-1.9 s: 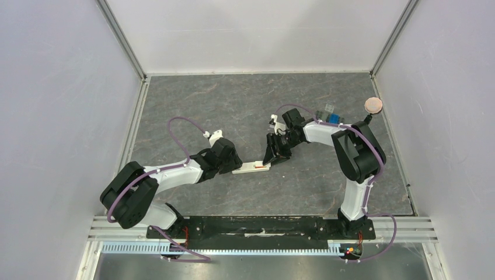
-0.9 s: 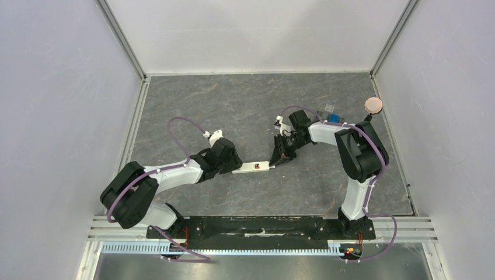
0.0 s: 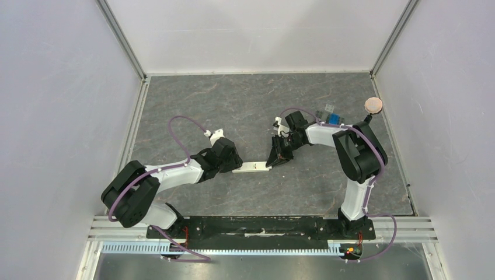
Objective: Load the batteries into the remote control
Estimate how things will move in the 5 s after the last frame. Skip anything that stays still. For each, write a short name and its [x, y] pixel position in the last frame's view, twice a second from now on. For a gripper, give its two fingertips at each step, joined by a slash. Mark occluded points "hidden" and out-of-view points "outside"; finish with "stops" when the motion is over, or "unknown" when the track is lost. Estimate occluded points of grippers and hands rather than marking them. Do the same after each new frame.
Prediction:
robot's left gripper: [232, 164]/[242, 161] [233, 164]/[241, 161] [233, 162]/[241, 160] [232, 162]/[240, 159] [232, 165]/[240, 162] [233, 165]/[240, 162] [233, 164]/[240, 162] [227, 152]/[242, 149] [205, 154]/[221, 148] [203, 162]/[218, 156] [211, 162]/[225, 157]
robot's right gripper: [267, 166]/[269, 166] [264, 166]/[269, 167] [262, 167]/[269, 168] [260, 167]/[269, 168] [258, 167]/[268, 167] [258, 168]/[268, 168] [255, 167]/[268, 168] [255, 162]/[272, 157] [254, 173]/[263, 158] [249, 170]/[252, 163] [248, 165]/[253, 162]

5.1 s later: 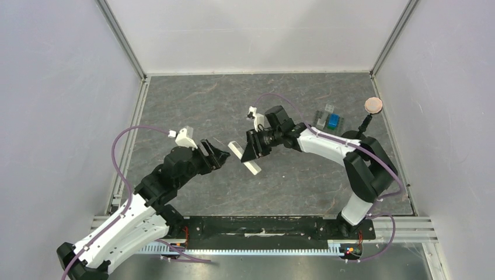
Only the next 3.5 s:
white remote control: [244, 158] [236, 149] [235, 149] [230, 157] [221, 168] [219, 175] stops
robot's left gripper: [215, 158]/[228, 153] [223, 143]/[233, 140] [230, 137]/[234, 135] [224, 146]/[229, 142] [210, 162]/[219, 160] [212, 166]/[220, 165] [205, 161]/[223, 157] [169, 150]/[186, 146]
robot's right gripper: [242, 161]/[246, 159] [234, 151]/[235, 152] [234, 152]/[233, 154] [232, 147]/[240, 148] [273, 147]/[292, 145] [285, 153]/[306, 152] [303, 150]/[327, 150] [341, 132]/[367, 140]

